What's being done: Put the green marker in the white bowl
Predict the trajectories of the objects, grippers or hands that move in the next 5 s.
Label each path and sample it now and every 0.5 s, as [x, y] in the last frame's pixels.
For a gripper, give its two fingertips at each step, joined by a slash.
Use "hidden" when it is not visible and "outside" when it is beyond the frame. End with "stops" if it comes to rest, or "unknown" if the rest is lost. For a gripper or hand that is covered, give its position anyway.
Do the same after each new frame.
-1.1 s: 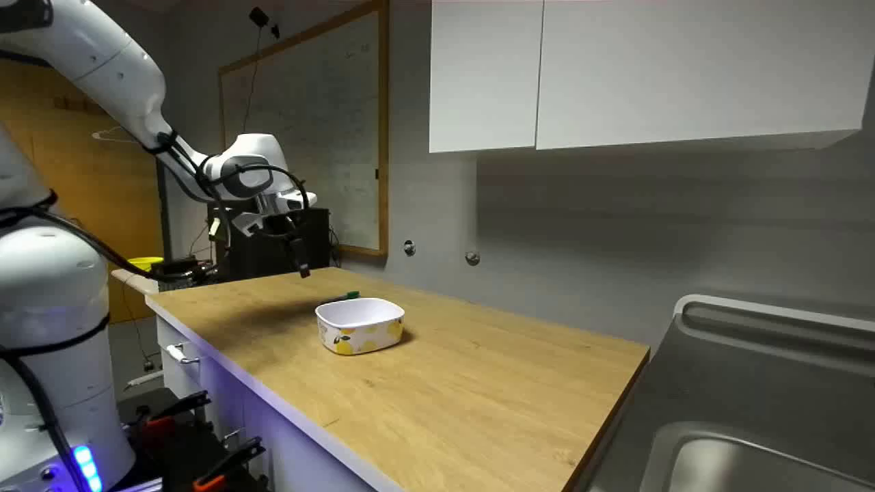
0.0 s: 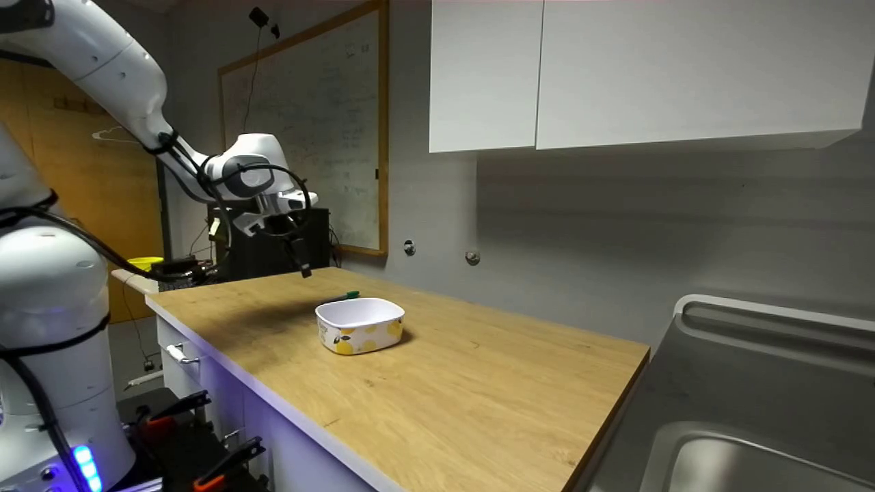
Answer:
green marker: [340, 298] [340, 298] [340, 298] [340, 298] [340, 298] [341, 297] [344, 294] [345, 282] [342, 261] [342, 262] [346, 267]
gripper: [308, 272]/[297, 264] [313, 270]/[300, 264] [322, 264]/[307, 262] [339, 282]/[324, 279] [349, 301]/[337, 298] [351, 296]/[347, 295] [352, 295]/[349, 294] [348, 278]/[346, 277] [348, 258]/[346, 257] [348, 261]/[346, 259] [350, 266]/[348, 263]

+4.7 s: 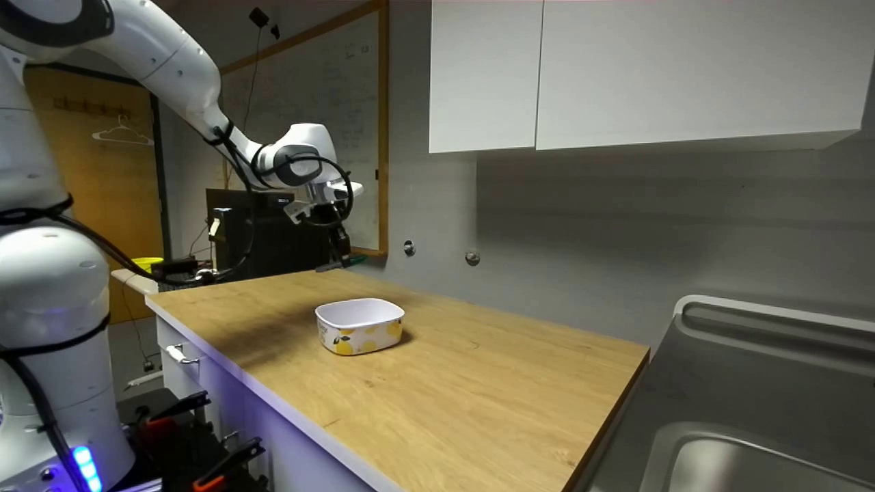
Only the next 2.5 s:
green marker: [342, 264] [349, 270] [350, 283] [350, 295] hidden hidden
gripper: [348, 262]/[346, 260] [356, 270]/[355, 268] [359, 282]/[358, 279] [355, 297]/[355, 294] stops

